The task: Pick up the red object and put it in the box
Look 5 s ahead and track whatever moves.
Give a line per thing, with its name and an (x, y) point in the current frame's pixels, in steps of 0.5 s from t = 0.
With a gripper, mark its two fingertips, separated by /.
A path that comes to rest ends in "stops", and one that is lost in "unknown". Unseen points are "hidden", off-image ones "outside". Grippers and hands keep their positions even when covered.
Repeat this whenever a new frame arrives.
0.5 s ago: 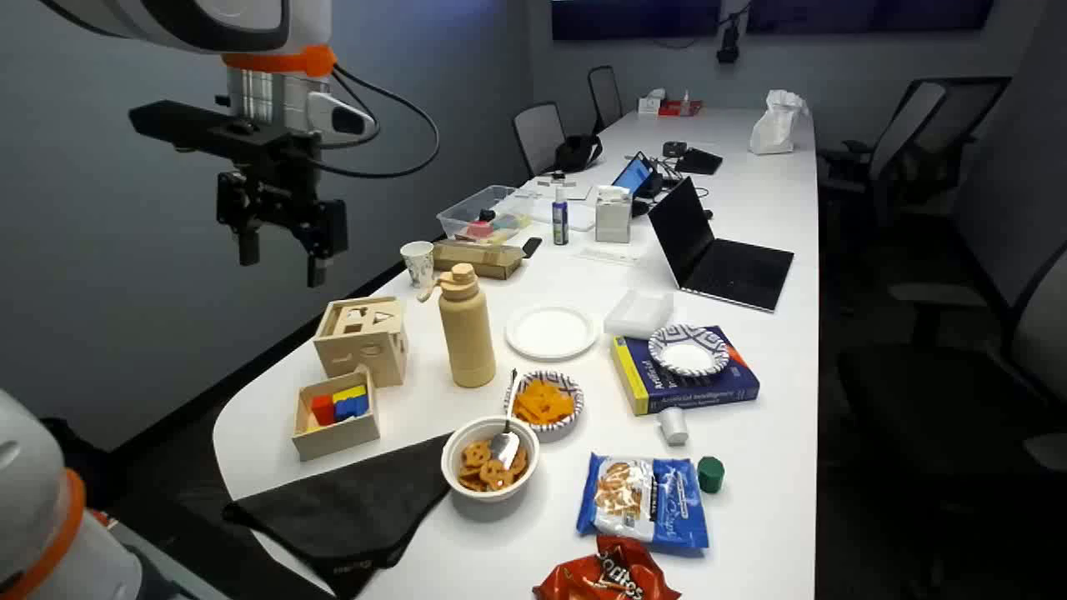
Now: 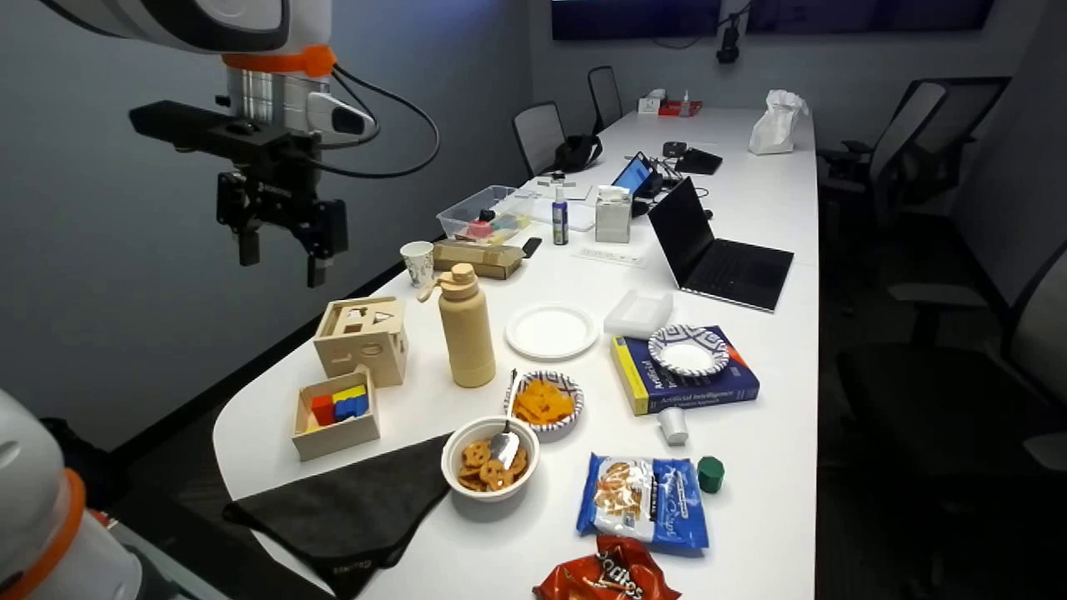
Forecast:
gripper: (317, 286)/(255, 267) (301, 297)/(250, 281) (318, 307)/(280, 290) (321, 342)/(295, 317) (305, 377)/(295, 346) (311, 407)/(309, 373) (321, 417)/(320, 383) (325, 421)/(324, 388) (328, 421)/(327, 395) (328, 416)/(328, 404) (319, 406)/(318, 395)

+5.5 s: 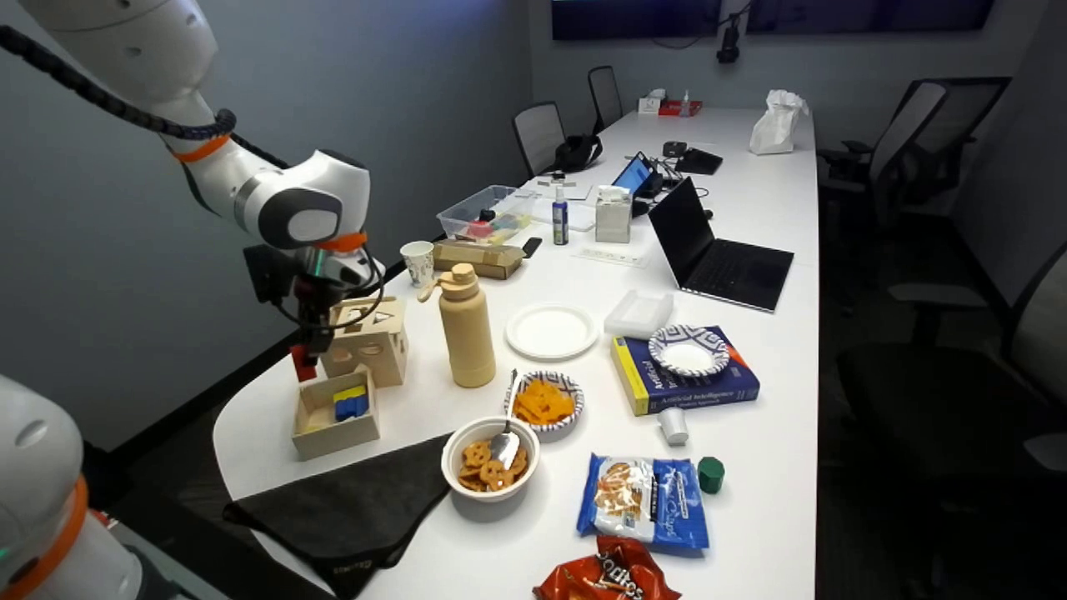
red block: (303, 362) (316, 317) (327, 310) (333, 310) (338, 310) (349, 315) stops
gripper: (311, 364)/(306, 354) (326, 313)/(319, 305) (336, 313)/(328, 305) (341, 310)/(335, 302) (344, 311)/(341, 303) (354, 315)/(353, 307) stops

